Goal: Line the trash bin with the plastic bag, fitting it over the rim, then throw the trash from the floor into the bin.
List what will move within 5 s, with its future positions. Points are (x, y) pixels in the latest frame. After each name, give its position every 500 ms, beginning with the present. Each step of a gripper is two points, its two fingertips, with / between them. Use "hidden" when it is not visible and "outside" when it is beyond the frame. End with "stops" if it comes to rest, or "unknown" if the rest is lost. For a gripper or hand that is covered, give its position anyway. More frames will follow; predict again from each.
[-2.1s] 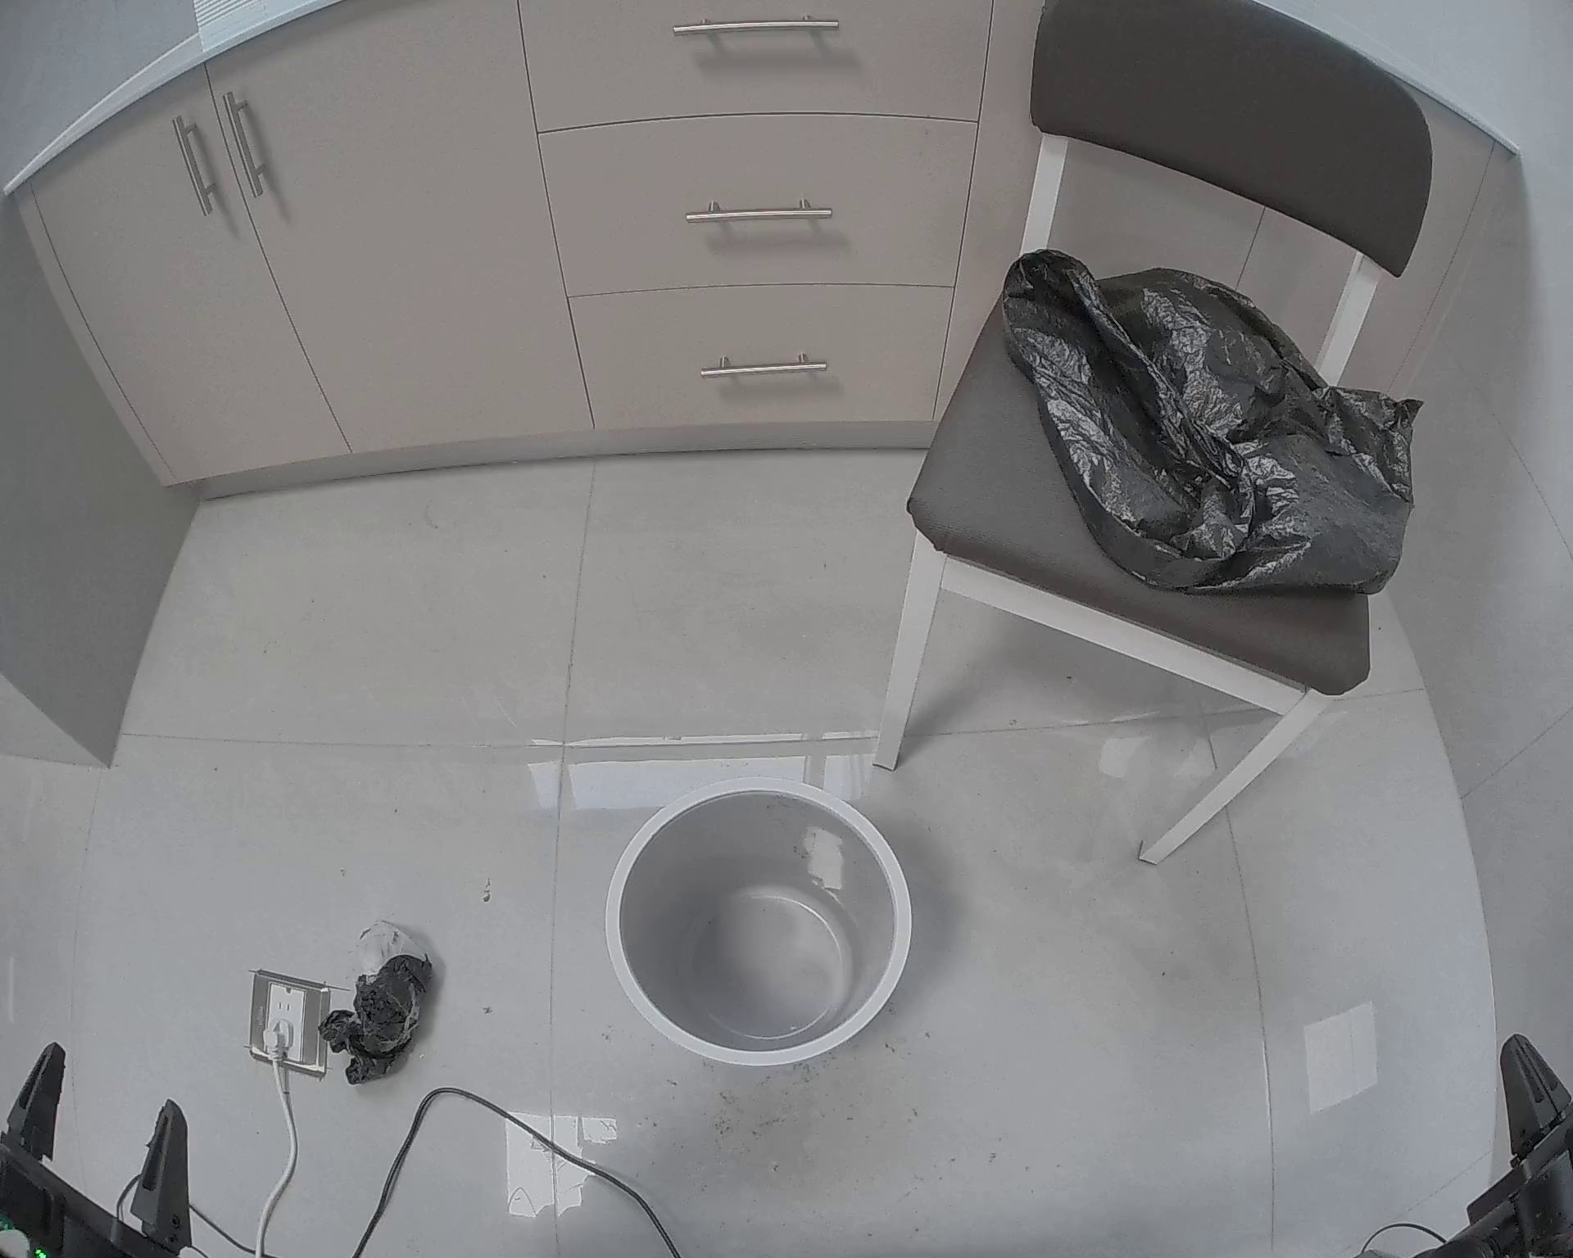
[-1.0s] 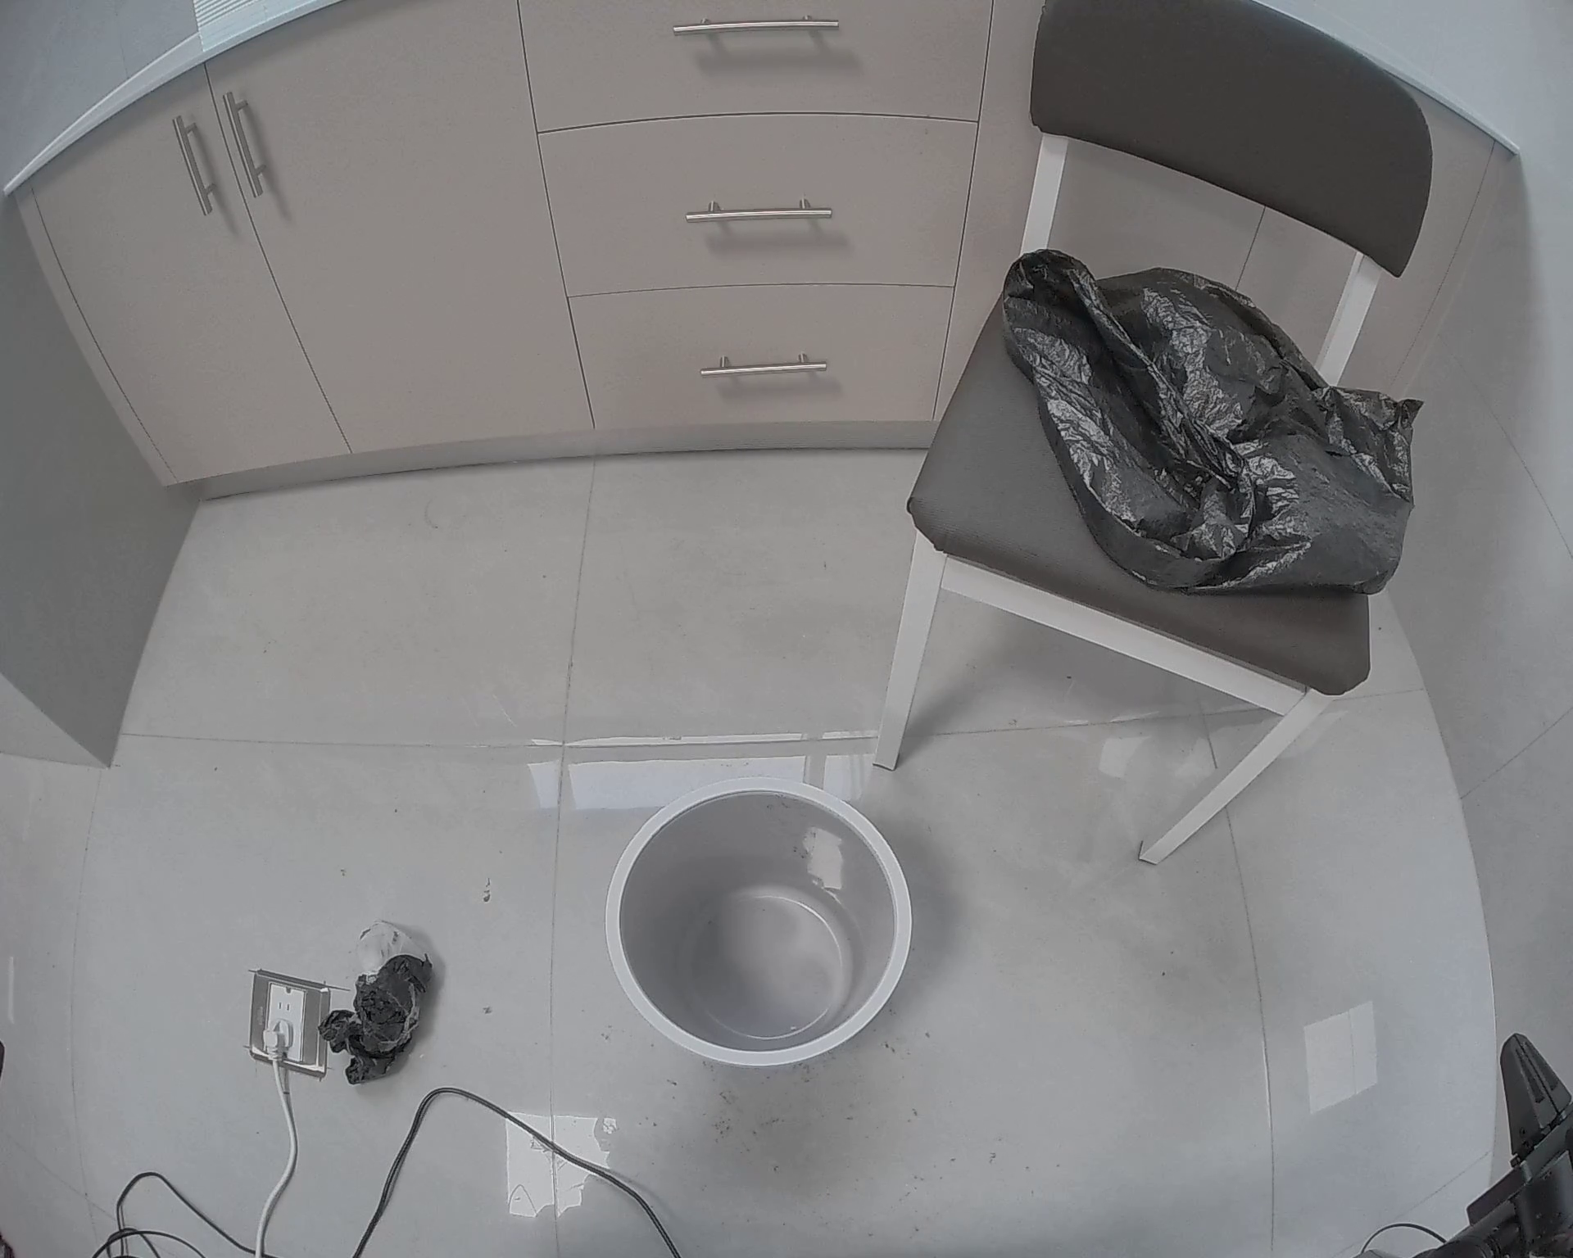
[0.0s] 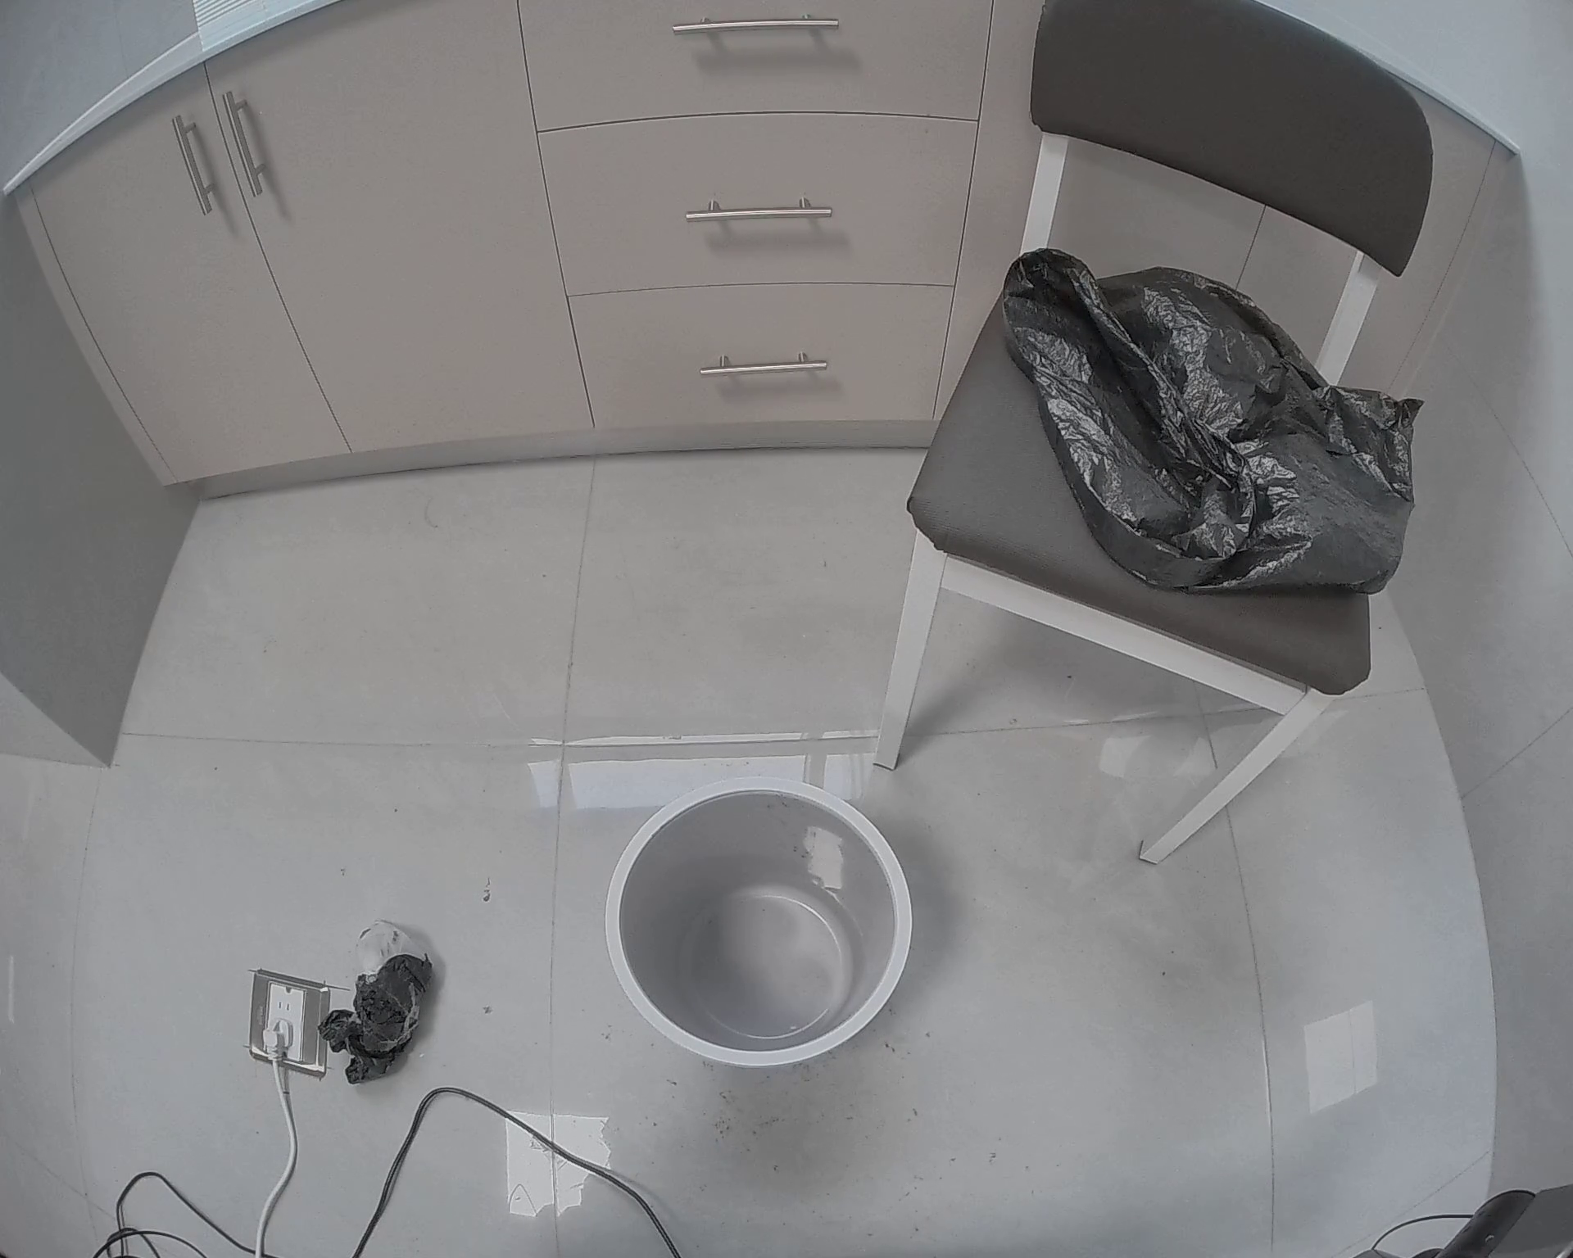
black plastic bag: (1207, 430) (1207, 430) (1207, 430) (1207, 430) (1207, 430) (1207, 430) (1207, 430) (1206, 429) (1200, 421) (1183, 419) (1148, 427)
robot's left gripper: outside (26, 1044)/(24, 1073) (61, 1068)/(75, 1101) (74, 1076)/(93, 1106) (82, 1081)/(104, 1110) (83, 1087)/(105, 1120) (80, 1091)/(99, 1130) (69, 1079)/(82, 1118) (61, 1075)/(71, 1119) (56, 1032)/(66, 1057) (115, 755)/(145, 684)
robot's right gripper: outside (1254, 175)/(1259, 179) (1053, 266)/(1182, 325) (1124, 378)/(1241, 442) (1191, 390)/(1298, 466) (1147, 460)/(1254, 523) (1160, 465)/(1265, 528) (1153, 467)/(1248, 523) (1213, 486)/(1217, 489) (1147, 477)/(1150, 481) (1151, 431)/(1152, 436)

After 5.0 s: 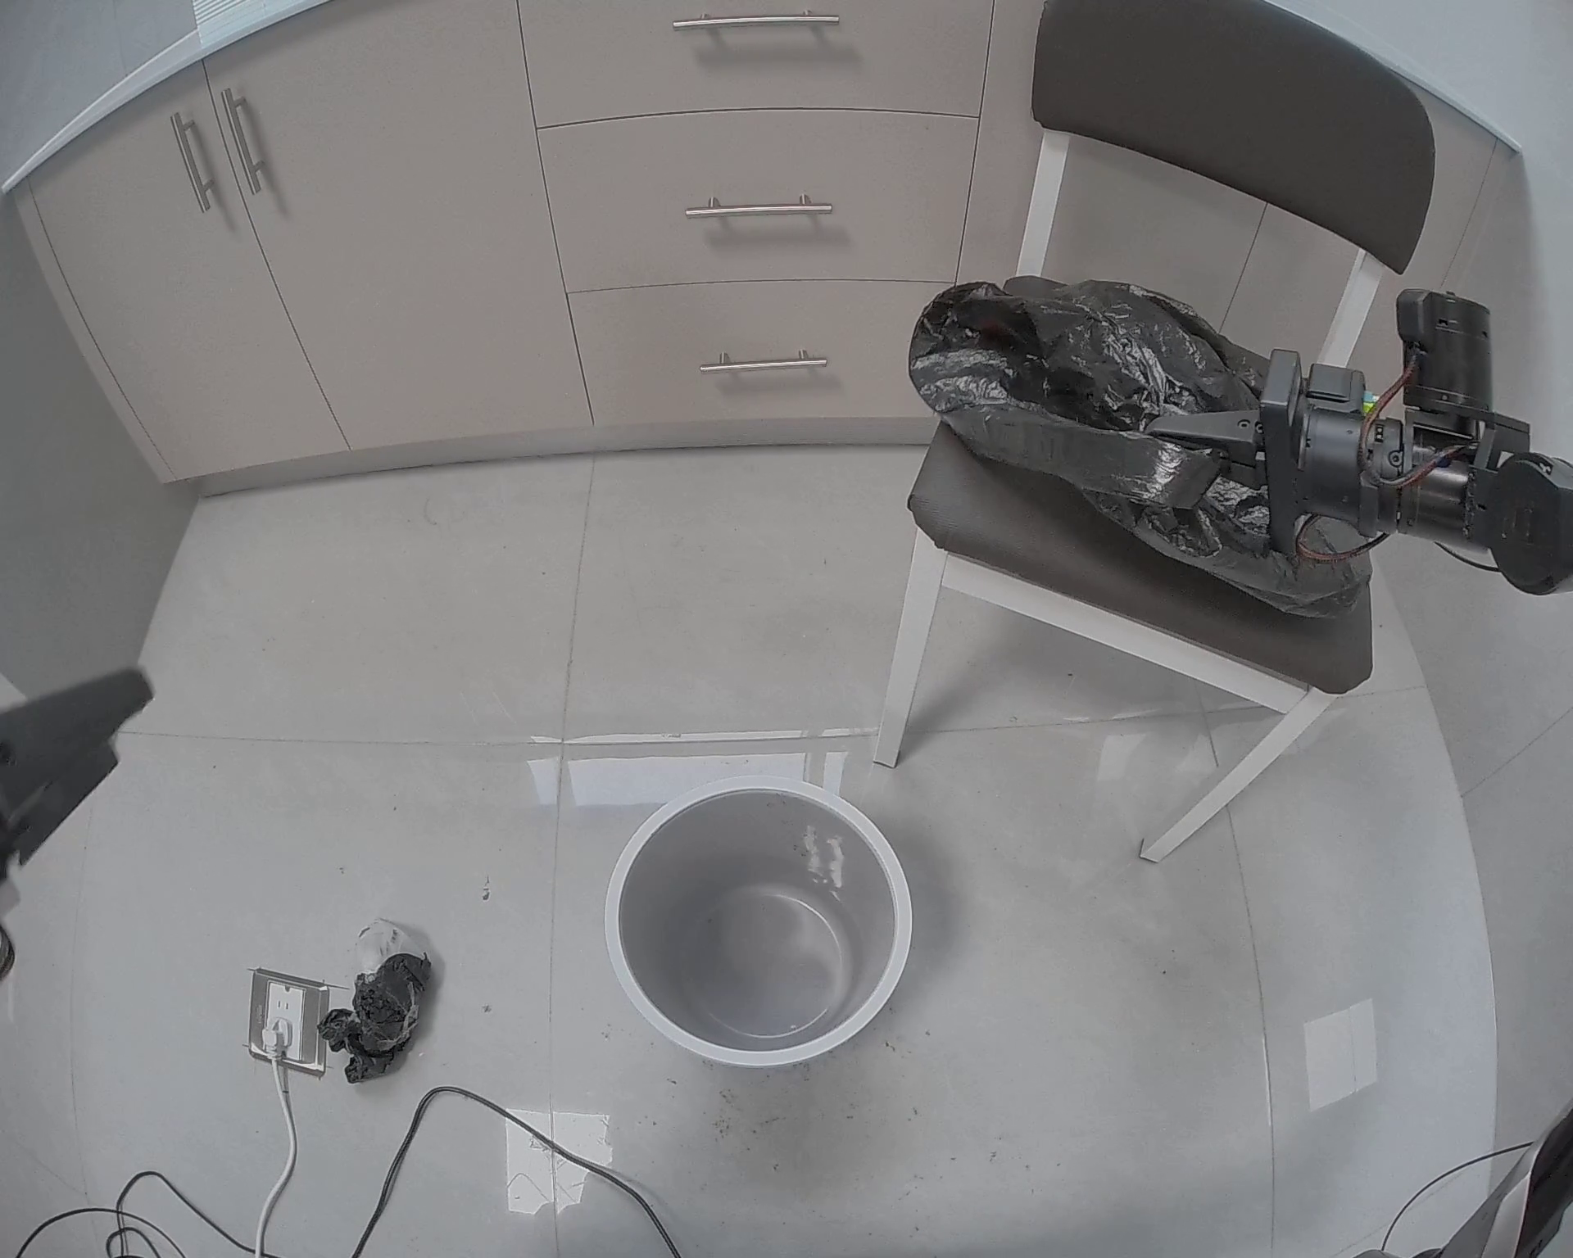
black plastic bag: (1148, 427) (1145, 533) (1220, 623) (1201, 641) (1186, 623) (1209, 560) (1234, 568) (1229, 632) (1163, 784) (1005, 862) (875, 880)
robot's left gripper: (115, 755)/(145, 684) (402, 614)/(462, 492) (600, 639)/(685, 569) (786, 674)/(888, 603) (793, 705)/(903, 636) (807, 777)/(926, 719) (833, 779)/(937, 731) (863, 773)/(868, 771) (782, 855)/(788, 853) (664, 843)/(668, 841) (562, 818)/(566, 816)
robot's right gripper: (1151, 431)/(1152, 436) (1253, 416)/(1250, 421) (1437, 359)/(1429, 367) (1376, 353)/(1367, 363) (1306, 336)/(1298, 347) (1321, 283)/(1315, 292) (1322, 288)/(1315, 297) (1290, 394)/(1284, 403) (1229, 600)/(1223, 609) (1046, 730)/(1043, 737) (856, 787)/(858, 790)

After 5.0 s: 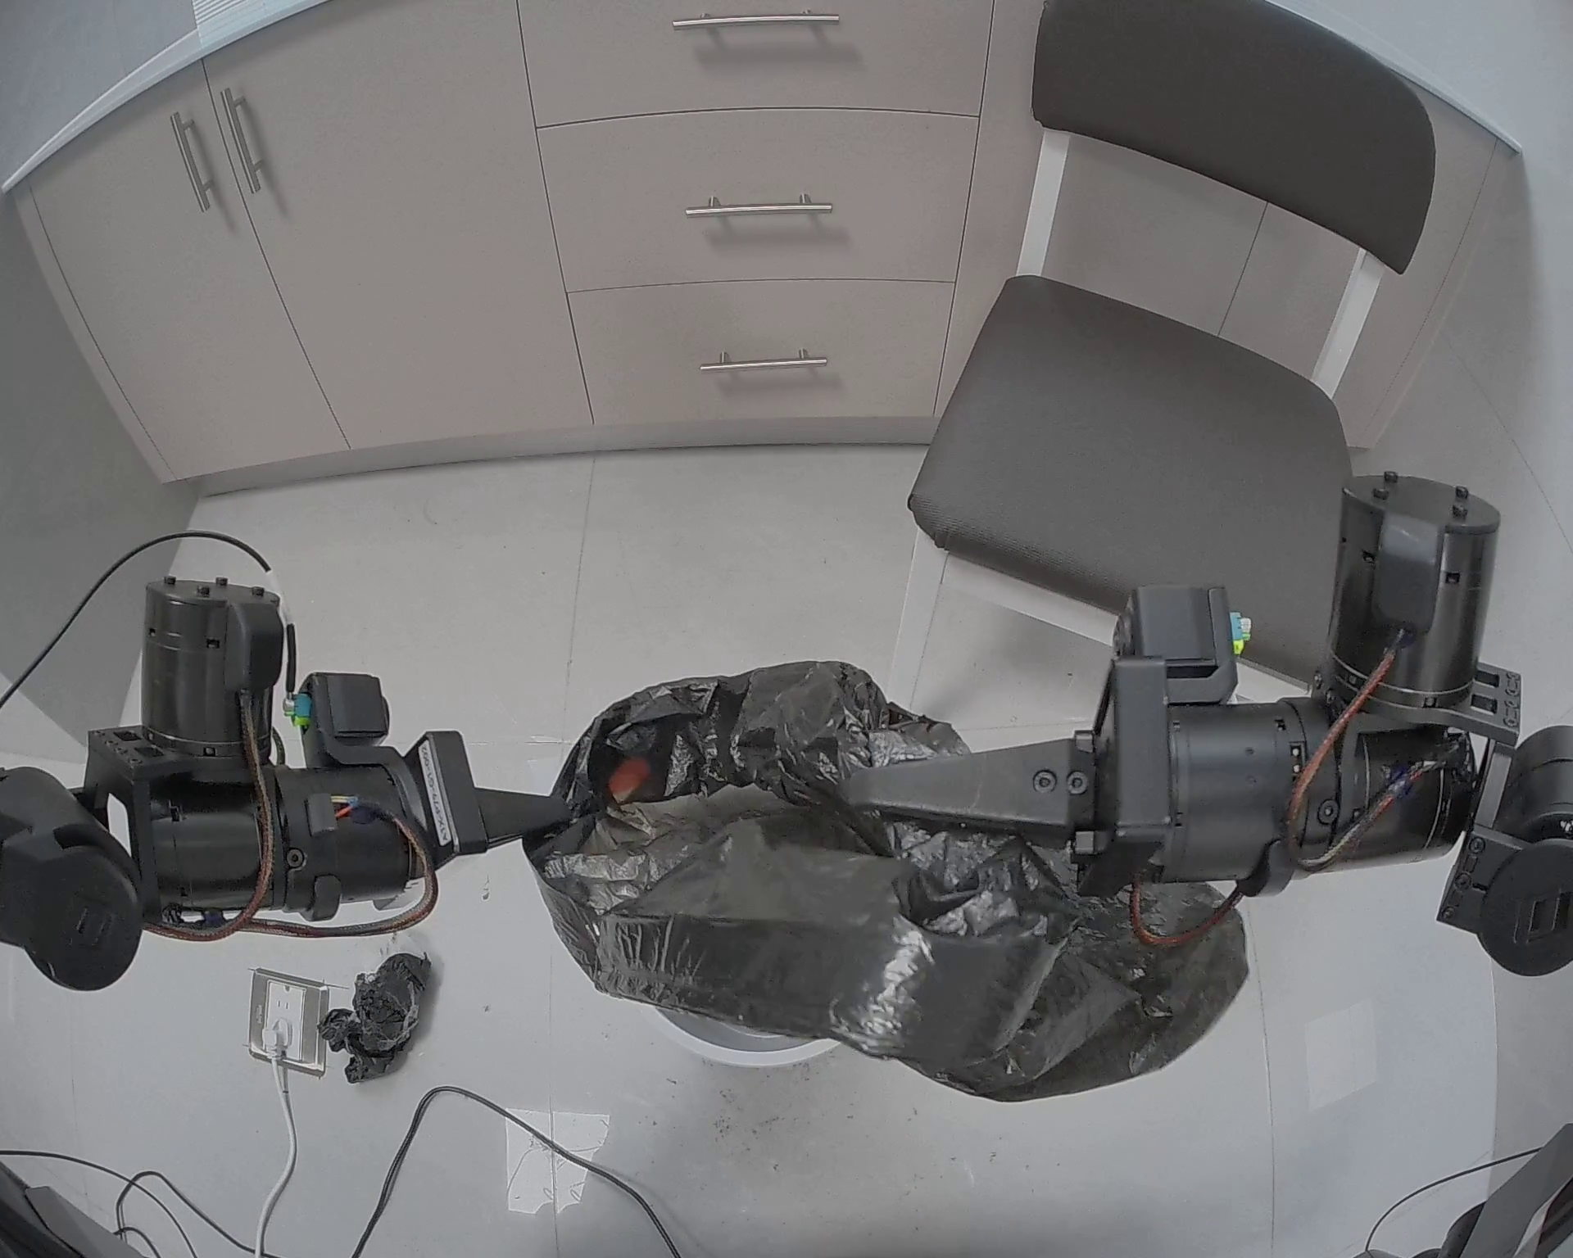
black plastic bag: (875, 880) (789, 840) (755, 776) (717, 798) (679, 819) (669, 853) (701, 832) (755, 793) (797, 791) (828, 828) (802, 844)
robot's left gripper: (562, 818)/(566, 816) (519, 774)/(523, 771) (480, 688)/(483, 683) (458, 662)/(460, 657) (452, 701)/(454, 697) (475, 750)/(477, 746) (514, 738)/(516, 734) (637, 719)/(639, 715) (693, 723)/(696, 720) (725, 807)/(728, 803) (649, 823)/(653, 821)
robot's right gripper: (856, 787)/(858, 790) (815, 682)/(822, 683) (744, 573)/(752, 575) (734, 614)/(742, 616) (703, 708)/(711, 710) (694, 776)/(701, 777) (743, 732)/(748, 733) (797, 693)/(802, 694) (872, 670)/(877, 671) (928, 754)/(933, 755) (911, 763)/(916, 763)

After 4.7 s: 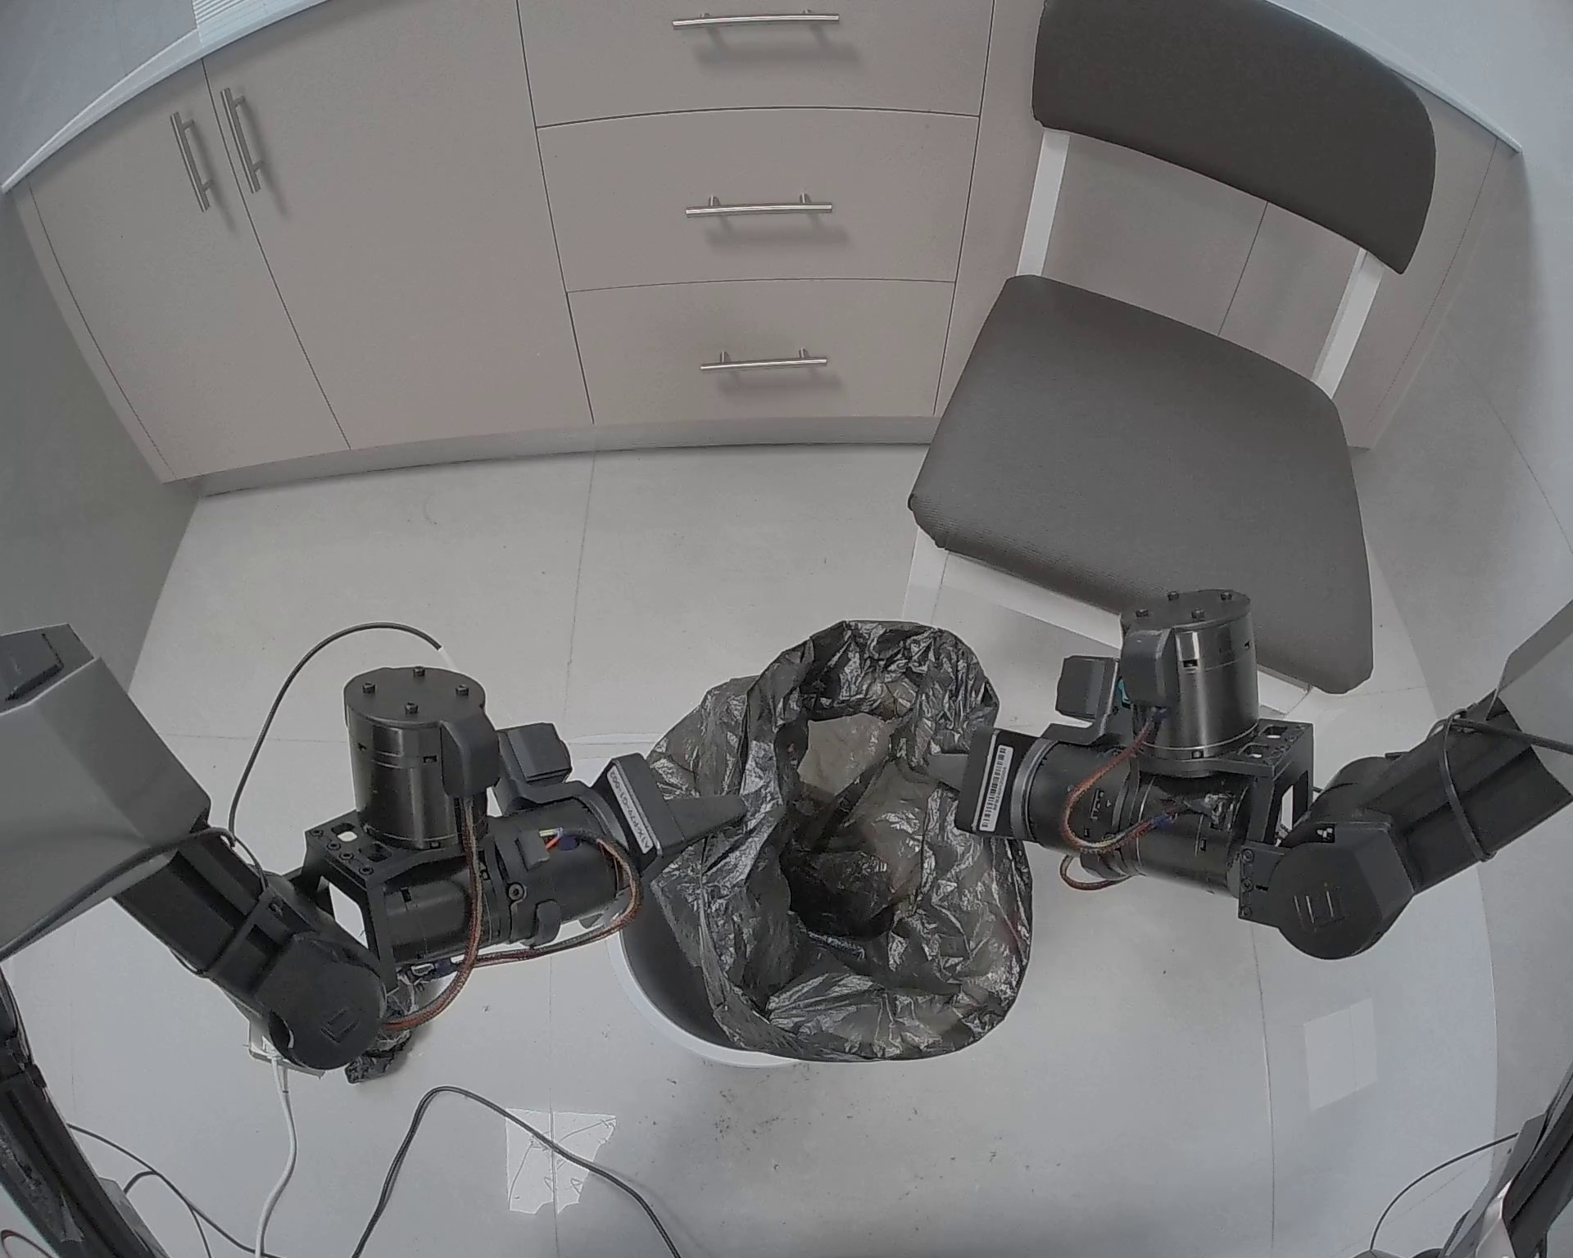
black plastic bag: (841, 845) (777, 843) (767, 877) (752, 870) (752, 889) stops
robot's left gripper: (735, 814)/(739, 811) (605, 856)/(610, 854) (592, 914)/(596, 913) (563, 893)/(568, 892) (562, 908)/(567, 907) (574, 909)/(579, 909) (576, 900)/(581, 900) (575, 893)/(579, 892) (574, 886)/(578, 885) stops
robot's right gripper: (935, 761)/(939, 762) (877, 784)/(883, 785) (881, 841)/(886, 841) (887, 848)/(892, 848) (913, 896)/(918, 896) (930, 928)/(934, 927) (917, 910)/(962, 904) (844, 864)/(964, 847) (765, 792)/(888, 771) (740, 763)/(859, 745) (749, 722)/(863, 711)

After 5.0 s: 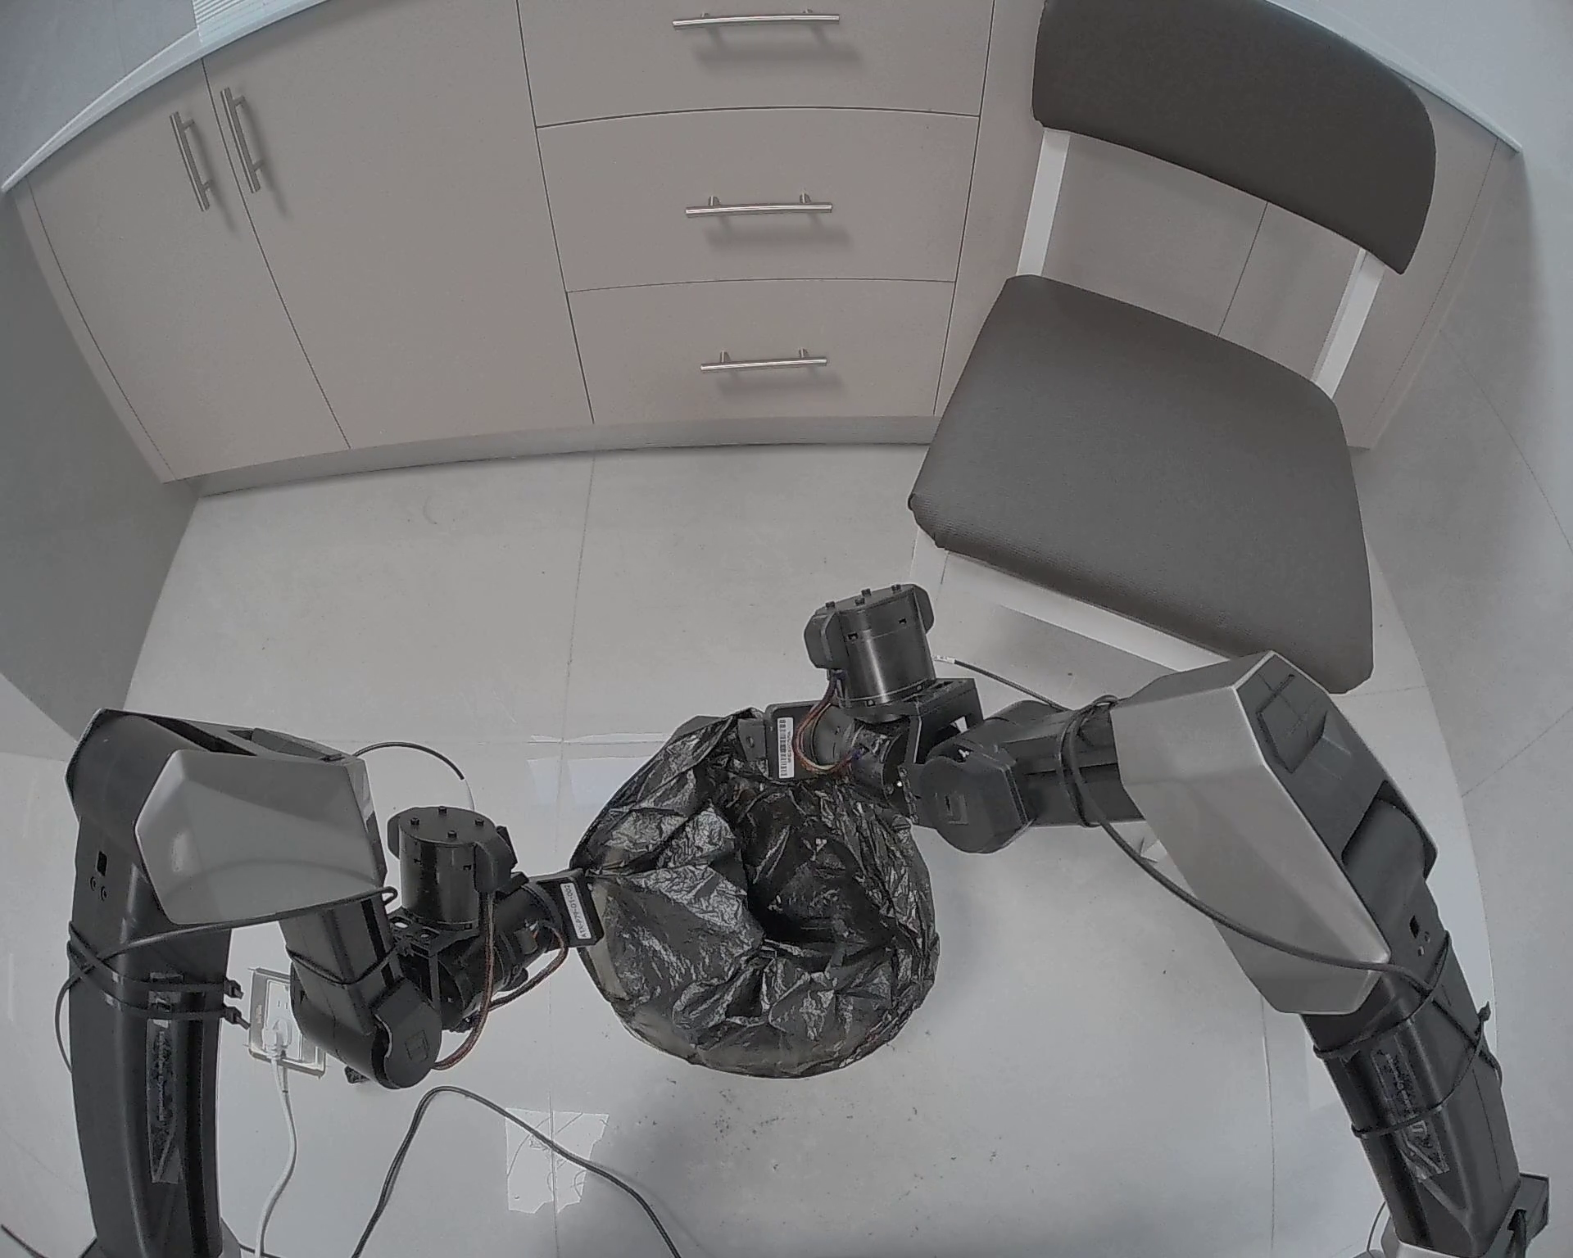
black plastic bag: (757, 897) (759, 904) (755, 939) (739, 939) (718, 933) (702, 932) stops
robot's left gripper: (577, 879)/(582, 878) (579, 877)/(583, 877) (580, 877)/(585, 876) (584, 877)/(588, 876) (576, 871)/(580, 870) (574, 856)/(579, 855) (576, 865)/(580, 864) (577, 869)/(582, 869) (577, 866)/(582, 865) (580, 853)/(584, 852) (580, 846)/(585, 846)
robot's right gripper: (749, 722)/(863, 711) (788, 857)/(892, 836) (807, 917)/(910, 892) (771, 876)/(883, 849) (772, 841)/(892, 810) (800, 817)/(919, 779) (843, 862)/(951, 820) (885, 966)/(982, 916) (917, 908)/(1018, 860) (957, 961)/(1069, 919) (873, 817)/(950, 781)

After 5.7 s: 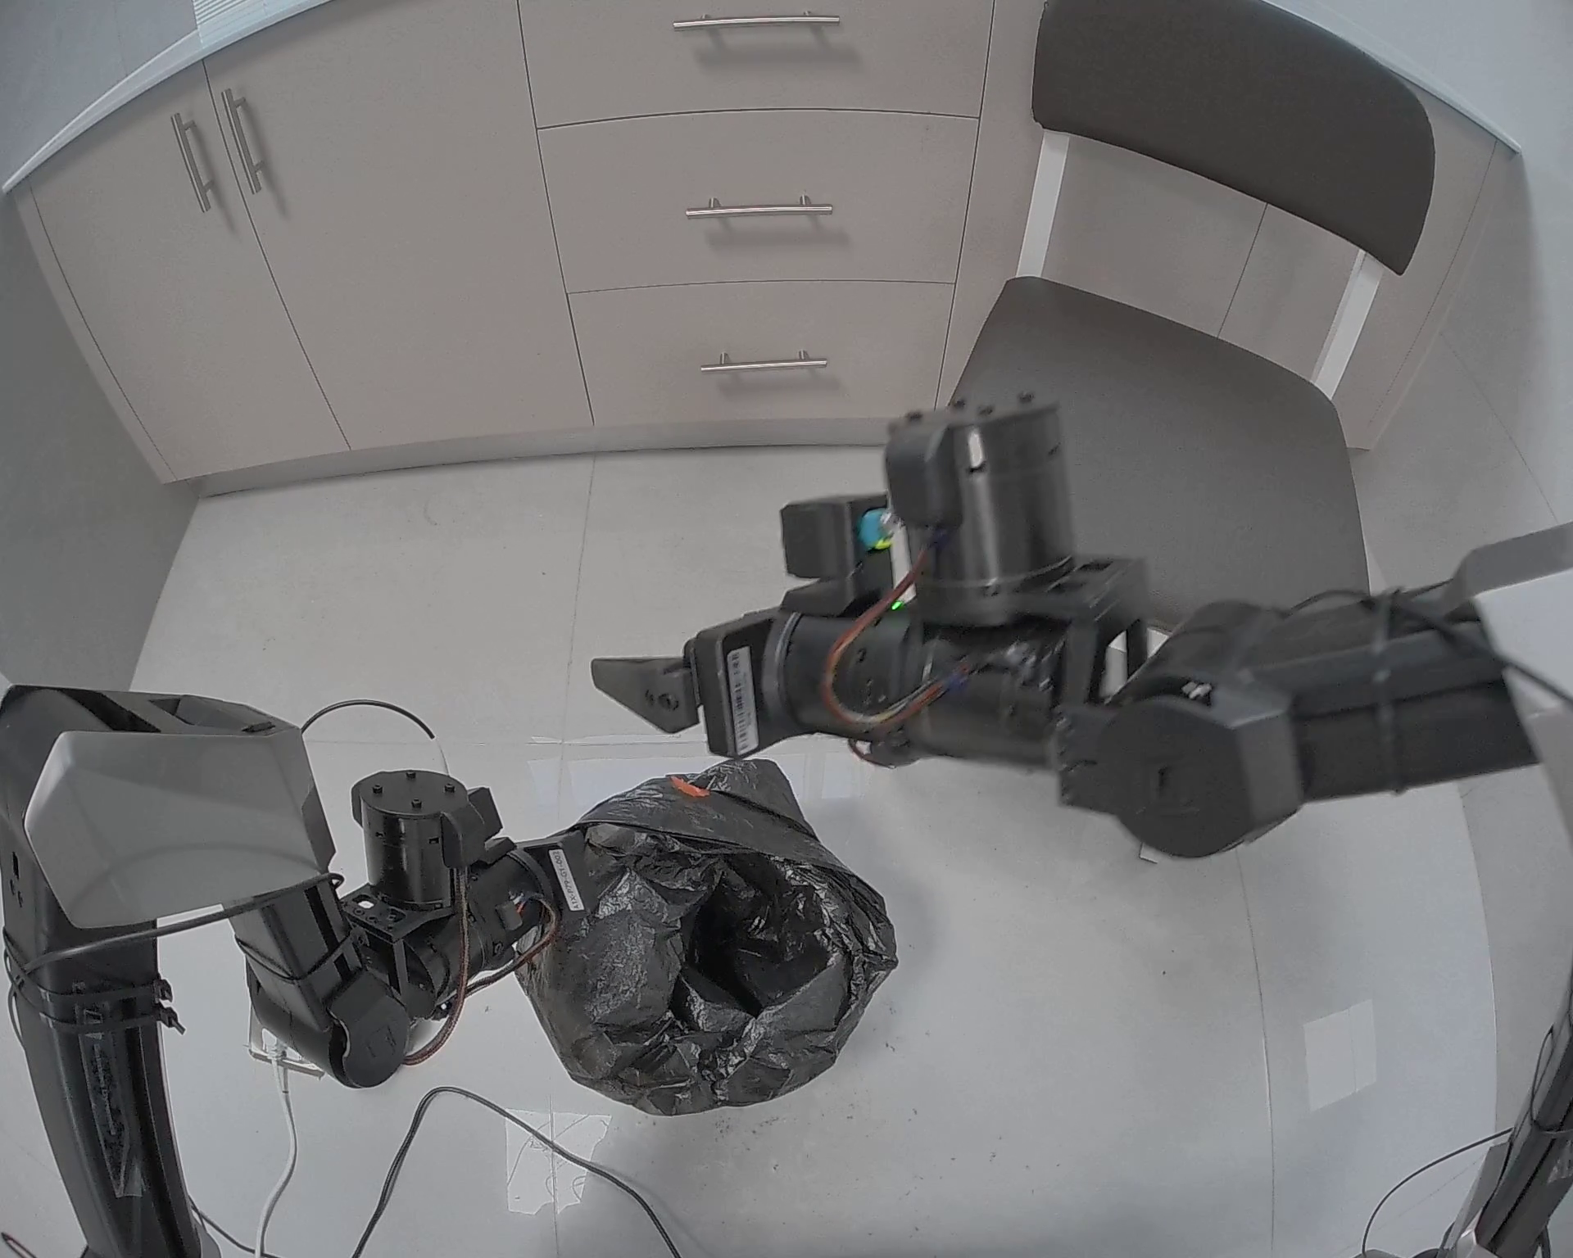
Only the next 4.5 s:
robot's left gripper: (576, 841)/(581, 840) (557, 815)/(561, 815) (561, 805)/(565, 804) (555, 786)/(559, 785) (558, 783)/(563, 782) (561, 781)/(565, 780) (568, 781)/(572, 780) (577, 792)/(581, 791) (603, 812)/(607, 811) (611, 821)/(615, 821)
robot's right gripper: (600, 669)/(745, 622) (639, 763)/(766, 722) (660, 763)/(784, 724) (657, 812)/(775, 771) (654, 816)/(769, 775) (658, 799)/(771, 762) (703, 772)/(813, 742) (726, 792)/(833, 763) (734, 766)/(843, 740) (768, 785)/(873, 759)

